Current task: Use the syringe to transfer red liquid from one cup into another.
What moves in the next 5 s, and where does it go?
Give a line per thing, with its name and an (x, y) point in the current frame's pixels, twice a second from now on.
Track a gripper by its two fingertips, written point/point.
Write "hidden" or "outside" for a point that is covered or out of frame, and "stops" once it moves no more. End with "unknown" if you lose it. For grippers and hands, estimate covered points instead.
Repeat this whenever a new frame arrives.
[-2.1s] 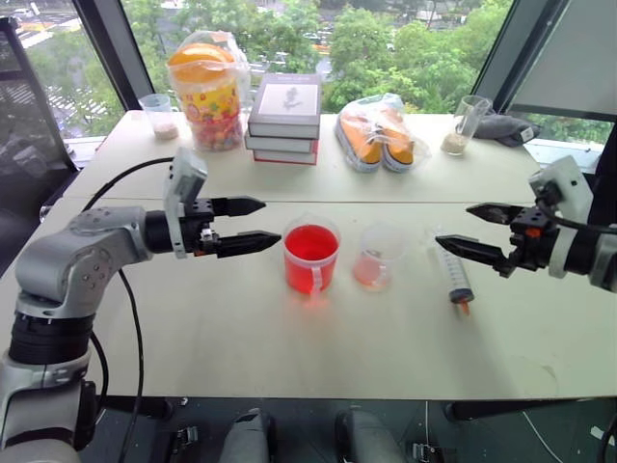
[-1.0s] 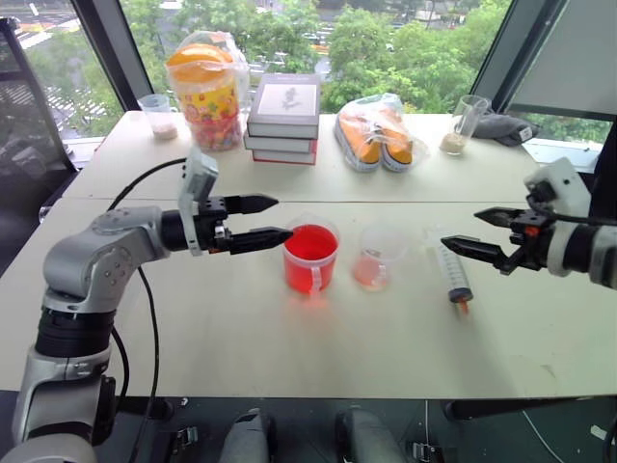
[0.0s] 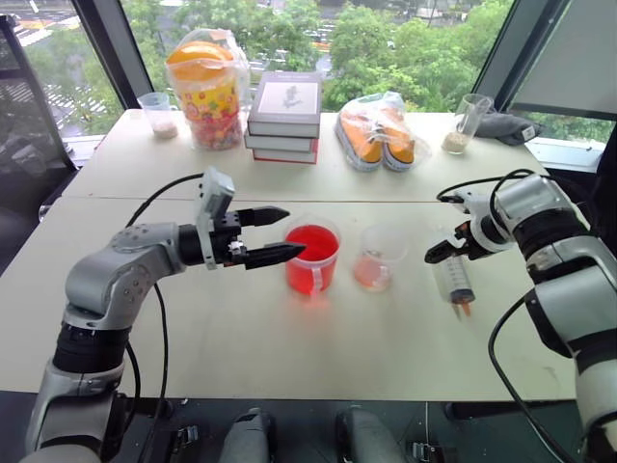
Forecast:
large clear syringe with orange tip: (452, 269) (455, 262) (388, 185) (335, 171) (325, 206) (324, 208) (327, 209) (327, 207) (328, 202) (326, 200) (322, 200)
left gripper: (307, 246)/(290, 213) (299, 242)/(282, 208) (295, 221)/(280, 189) (295, 207)/(282, 175) (309, 205)/(299, 169) (332, 208)/(322, 169) (348, 195)/(341, 171) (344, 174)/(342, 170) (346, 164)/(344, 161) (343, 162)/(340, 154) (336, 166)/(332, 150)
right gripper: (425, 260)/(430, 253) (430, 247)/(437, 239) (368, 178)/(385, 167) (314, 168)/(339, 152) (308, 205)/(330, 186) (309, 212)/(329, 189) (310, 210)/(332, 191) (308, 206)/(332, 191) (308, 203)/(333, 188) (306, 202)/(330, 187) (301, 204)/(325, 187)

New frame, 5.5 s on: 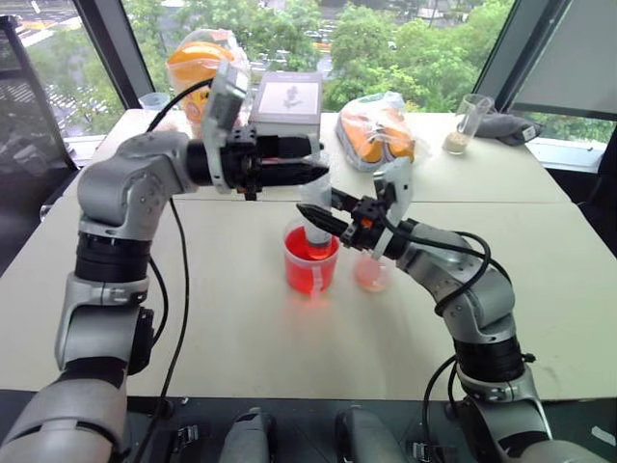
large clear syringe with orange tip: (317, 201) (359, 146) (397, 132) (407, 177) (399, 190) (397, 187) (393, 187) (389, 192) (400, 174) (452, 109) (463, 245)
left gripper: (330, 170)/(324, 146) (311, 188)/(298, 151) (314, 186)/(300, 149) (358, 161)/(343, 125) (410, 133)/(393, 101) (412, 132)/(415, 117) (410, 129)/(412, 124) (402, 139)/(400, 131) (386, 142)/(371, 120) (314, 186)/(300, 163) (316, 200)/(302, 175)
right gripper: (296, 205)/(320, 187) (334, 152)/(363, 136) (371, 136)/(403, 123) (384, 176)/(414, 164) (377, 189)/(405, 177) (373, 188)/(402, 176) (371, 183)/(399, 170) (368, 184)/(397, 171) (380, 165)/(408, 153) (432, 92)/(457, 86) (438, 228)/(450, 218)

